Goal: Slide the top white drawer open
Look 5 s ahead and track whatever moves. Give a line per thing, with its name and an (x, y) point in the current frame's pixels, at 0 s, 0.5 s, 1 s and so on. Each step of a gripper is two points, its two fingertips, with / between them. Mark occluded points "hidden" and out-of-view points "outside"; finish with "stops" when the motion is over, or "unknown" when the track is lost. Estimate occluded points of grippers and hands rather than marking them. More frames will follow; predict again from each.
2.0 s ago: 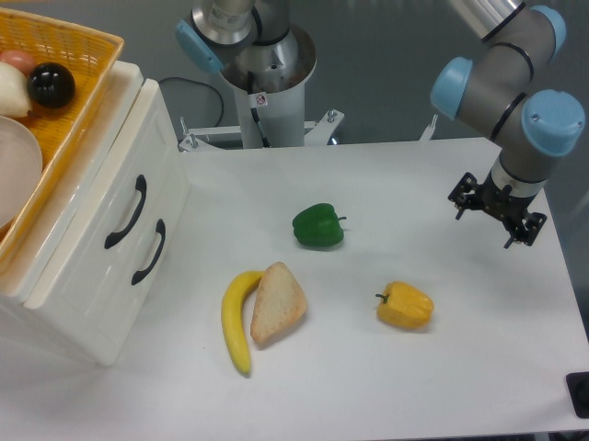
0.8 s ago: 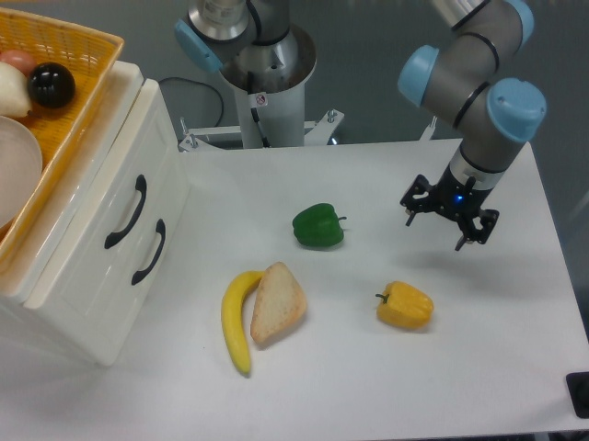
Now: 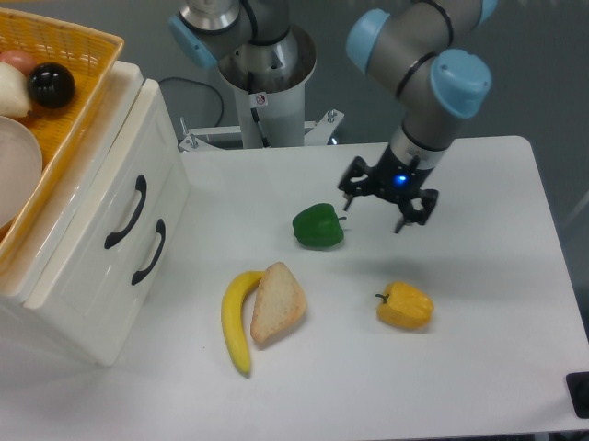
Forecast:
gripper: (395, 229)/(348, 209) (345, 211)/(299, 188) (288, 221)/(241, 195) (241, 213)/(194, 186) (222, 214)/(174, 185) (198, 225)/(150, 195) (186, 232)/(138, 201) (182, 234)/(134, 204) (178, 241)/(131, 212) stops

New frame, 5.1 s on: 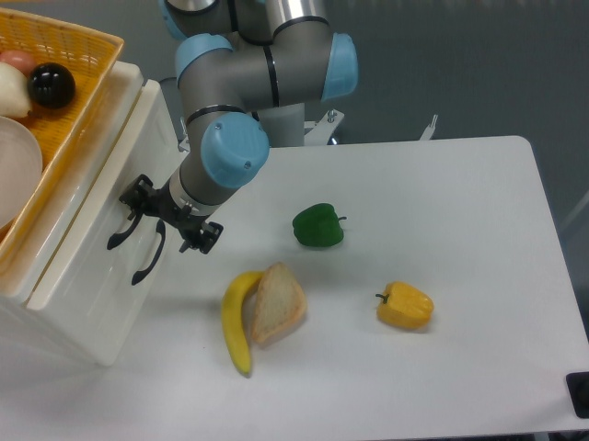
top white drawer: (60, 199) (66, 201) (75, 203) (87, 207) (102, 209) (110, 210) (117, 212) (127, 214) (140, 216) (147, 216) (149, 215)
gripper: (182, 246)/(135, 217) (188, 251)/(141, 222) (199, 252)/(152, 224) (215, 257)/(168, 231) (233, 256)/(184, 231) (241, 257)/(192, 233) (249, 259)/(199, 235) (261, 260)/(210, 237) (276, 259)/(225, 238) (285, 259)/(235, 238) (284, 258)/(234, 237)

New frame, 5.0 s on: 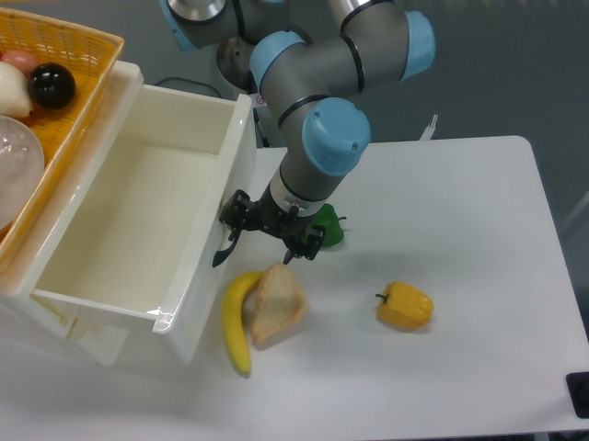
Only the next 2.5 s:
gripper: (284, 258)/(234, 237) (277, 256)/(228, 234) (278, 255)/(229, 234) (283, 255)/(233, 234) (302, 258)/(251, 236) (363, 266)/(311, 240)

